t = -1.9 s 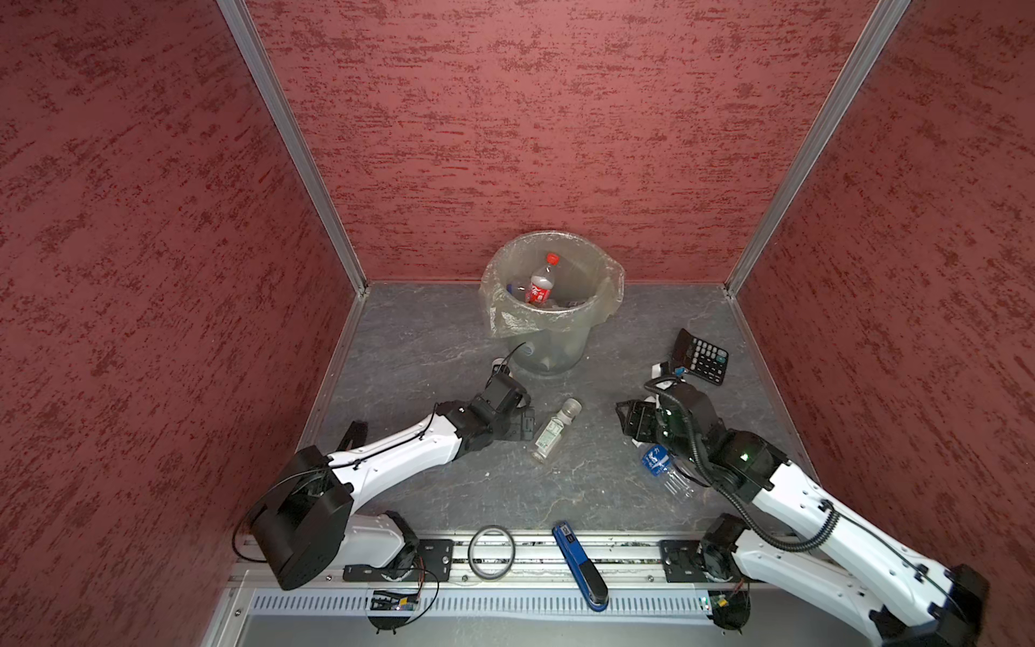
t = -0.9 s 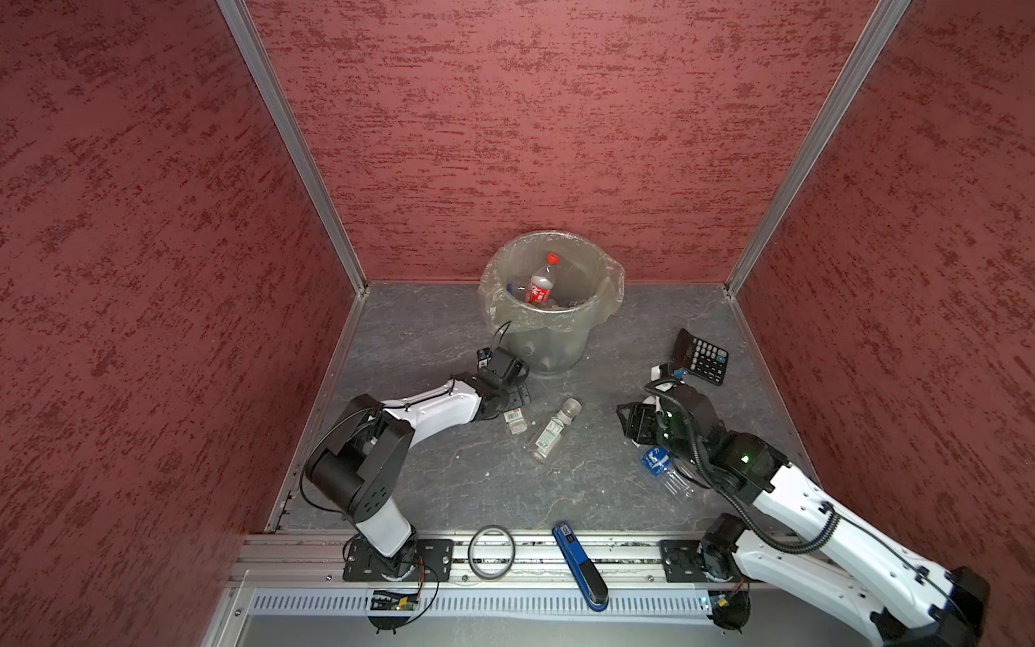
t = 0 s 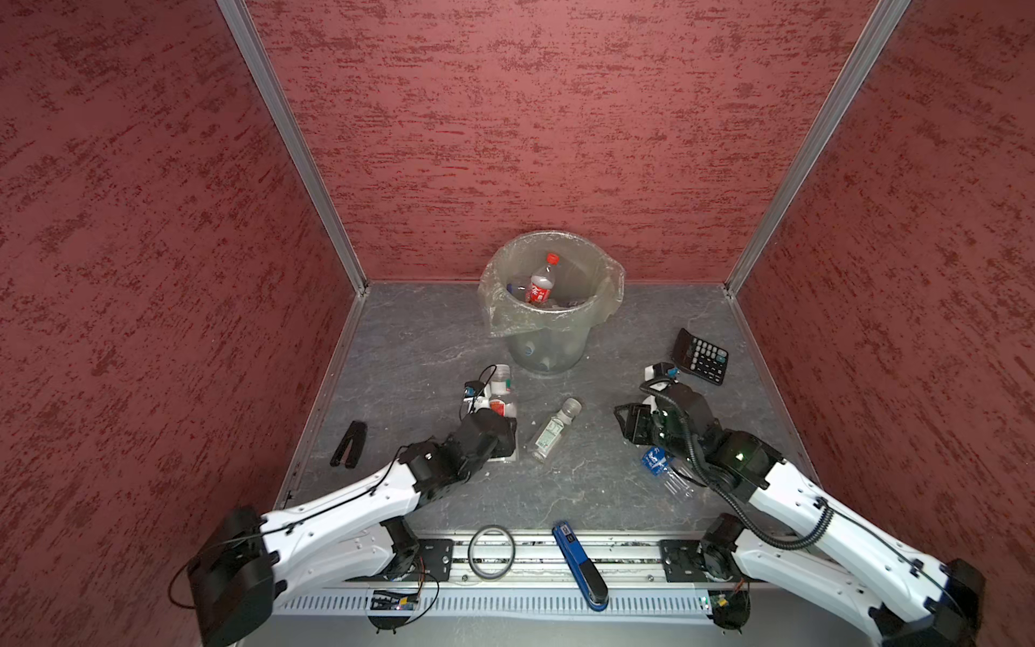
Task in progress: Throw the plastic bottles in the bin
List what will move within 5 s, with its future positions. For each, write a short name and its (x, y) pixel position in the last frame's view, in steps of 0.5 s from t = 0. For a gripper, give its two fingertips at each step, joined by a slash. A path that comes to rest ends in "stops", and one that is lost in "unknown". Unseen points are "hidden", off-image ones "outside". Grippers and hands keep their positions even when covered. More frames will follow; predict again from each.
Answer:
clear bottle with red label and green band: (501, 412) (501, 375) (521, 322) (560, 273) (552, 283) stops
clear bottle with blue label: (665, 467) (665, 467) (665, 467) (665, 467) (665, 467) (665, 467) (665, 467) (665, 467) hidden (637, 455) (637, 443)
robot's left gripper: (495, 424)/(514, 422) (485, 394)/(508, 398) (478, 284)/(510, 283) (513, 263)/(552, 259) (486, 269)/(532, 272) (516, 380)/(554, 397) (543, 410)/(577, 429) (541, 416)/(575, 436) (532, 419)/(566, 440) stops
robot's right gripper: (615, 411)/(633, 412) (610, 411)/(629, 412) (611, 411)/(630, 412) (623, 411)/(643, 412) (597, 415)/(633, 418) (618, 423)/(659, 426) (635, 456)/(679, 463) (638, 462)/(683, 469) (634, 460)/(674, 464) (619, 453)/(649, 455) (620, 446)/(646, 448)

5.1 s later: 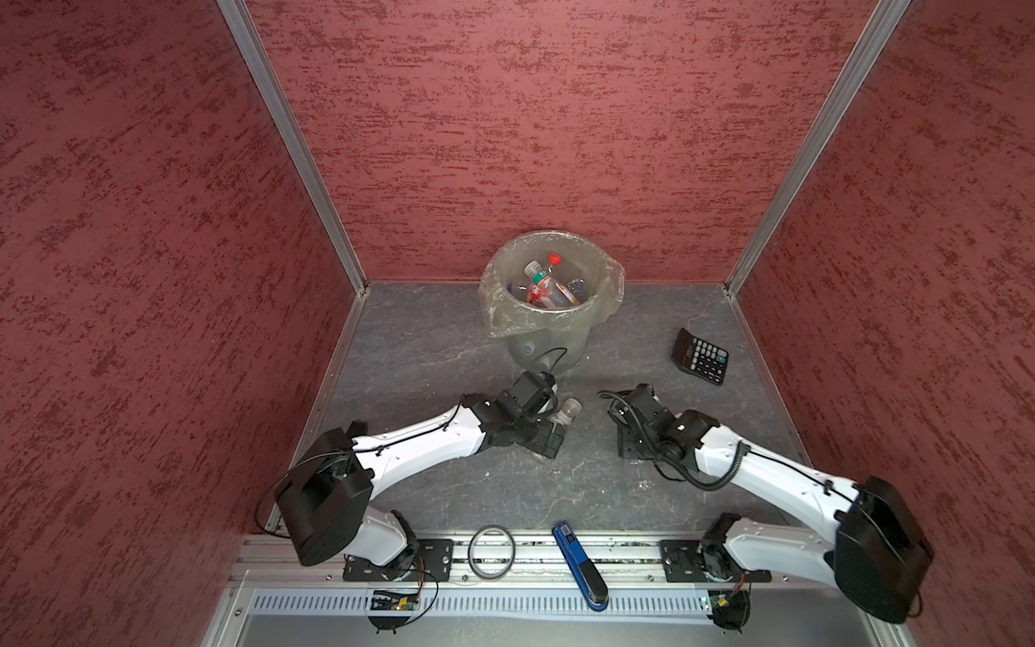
clear bottle with blue label: (637, 440) (657, 398) (618, 325) (575, 223) (570, 245) (566, 267) (563, 281) stops
small clear bottle with cream label: (556, 429) (556, 429) (556, 429) (556, 429) (556, 429) (556, 429) (556, 429) (556, 430) (551, 428) (550, 375) (549, 321)
robot's left gripper: (525, 423)/(561, 441) (512, 418)/(551, 427) (495, 421)/(534, 423) (485, 416)/(524, 416) (487, 417)/(526, 418) (521, 413)/(559, 421) (539, 423)/(576, 438) (542, 426)/(570, 440) (540, 434)/(556, 443) (523, 427)/(544, 439) (501, 336)/(527, 342)
robot's right gripper: (620, 441)/(647, 442) (635, 381)/(663, 381) (623, 338)/(652, 334) (550, 184)/(592, 188) (581, 207)/(629, 209) (613, 302)/(659, 304) (639, 380)/(683, 386) (640, 401)/(680, 408) (636, 408)/(673, 413) stops

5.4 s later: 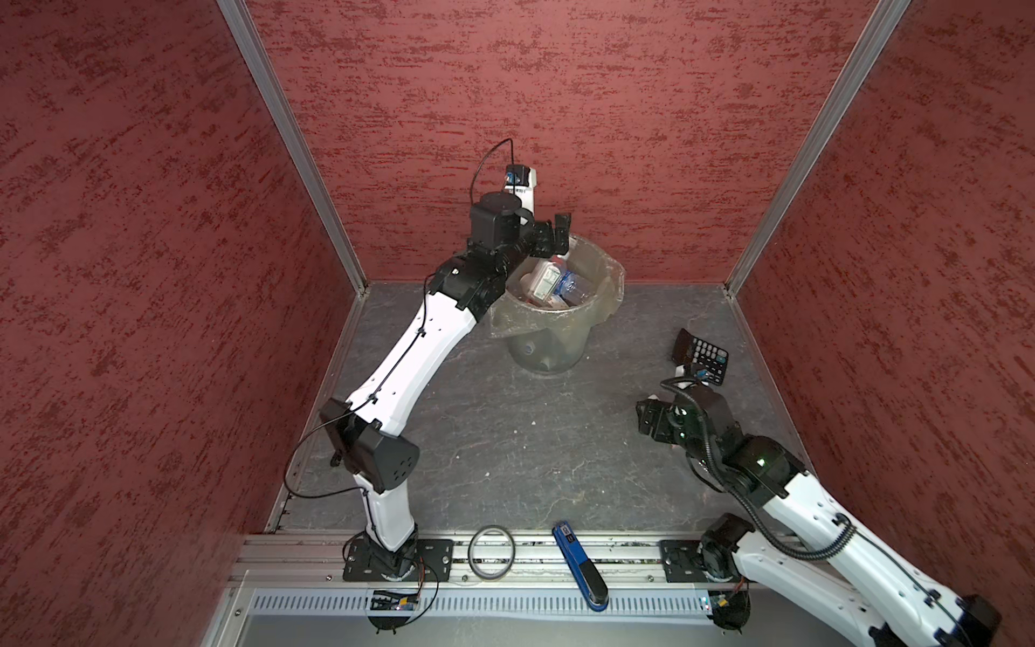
small clear bottle with cream label: (548, 275) (558, 256) stops
clear bottle with red and white label: (686, 438) (686, 438) (686, 440) (687, 442) (677, 445) (659, 448) (635, 429) (633, 429) (634, 431) (638, 432) (644, 419)
robot's left gripper: (523, 212)/(570, 216) (524, 242)/(571, 251) (498, 340)/(540, 351) (490, 369)/(530, 378) (484, 367)/(522, 373) (484, 366)/(521, 371) (484, 370)/(521, 373) (481, 373)/(519, 376) (483, 383)/(520, 386) (483, 389)/(521, 393) (483, 391)/(521, 395)
robot's right gripper: (638, 405)/(675, 411) (638, 403)/(681, 412) (646, 404)/(688, 413) (648, 405)/(690, 410) (642, 423)/(683, 425) (640, 417)/(660, 420) (615, 379)/(651, 387) (619, 420)/(660, 429) (623, 432)/(656, 436) (622, 418)/(653, 421) (633, 410)/(645, 411)

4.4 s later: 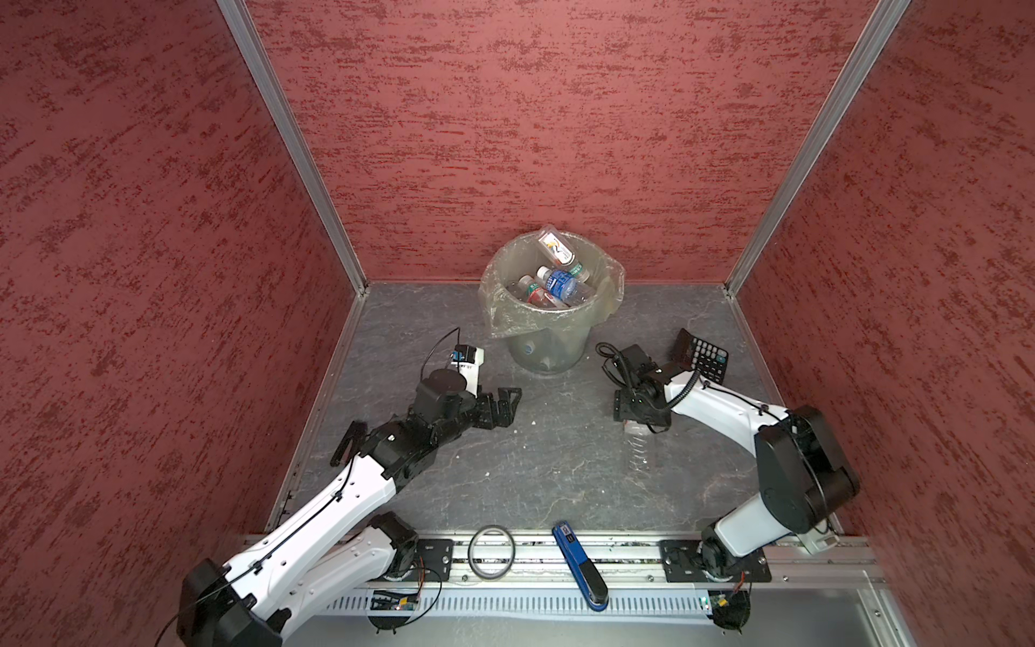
clear bottle with red and white label: (637, 433) (642, 426) (625, 385) (602, 342) (579, 300) (574, 291) stops
robot's left gripper: (483, 388)/(521, 393) (483, 390)/(521, 394) (482, 403)/(520, 405) (475, 408)/(514, 410) (471, 409)/(511, 410) (472, 406)/(512, 407) (460, 389)/(500, 386) (427, 378)/(464, 365) (404, 371)/(441, 354) (398, 350)/(434, 332) (394, 325)/(433, 312)
robot's right gripper: (621, 413)/(652, 417) (633, 422)/(644, 423) (647, 329)/(662, 331) (579, 229)/(606, 231) (564, 239)/(606, 239) (606, 265)/(653, 267) (633, 351)/(679, 353) (655, 365)/(701, 373) (677, 360)/(721, 375) (685, 335)/(726, 353) (698, 317)/(738, 337)

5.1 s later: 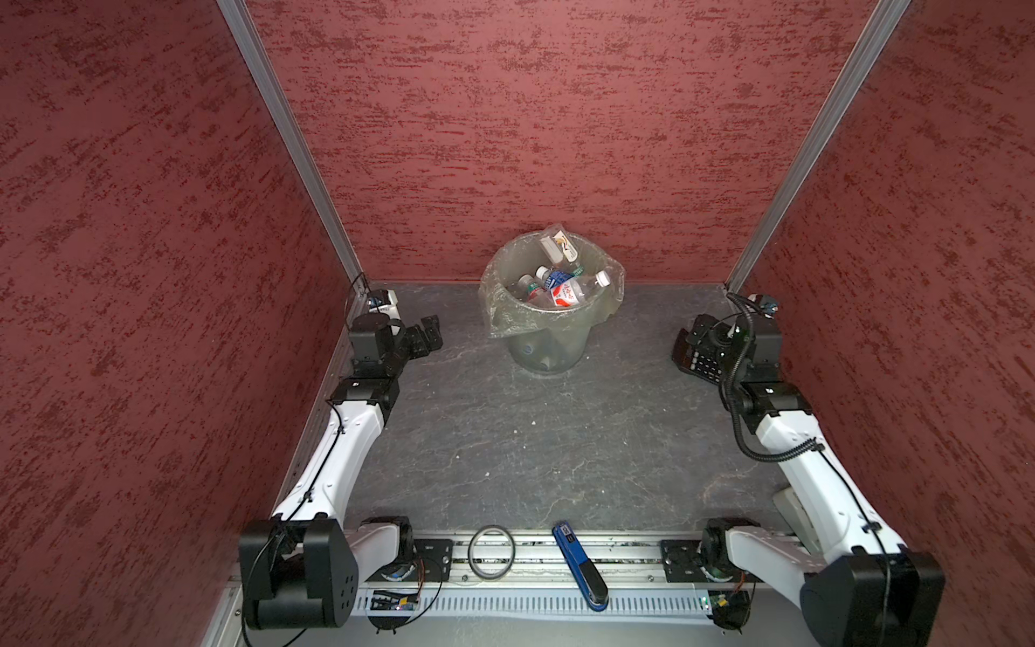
robot's left gripper: (397, 328)/(436, 319) (401, 361)/(441, 359) (394, 364)/(433, 362) (396, 365)/(433, 363) (414, 358)/(450, 361) stops
robot's right gripper: (699, 317)/(740, 336) (692, 332)/(732, 347) (693, 336)/(735, 348) (697, 341)/(741, 353) (691, 345)/(735, 355) (689, 348)/(733, 356) (675, 352)/(717, 356) stops

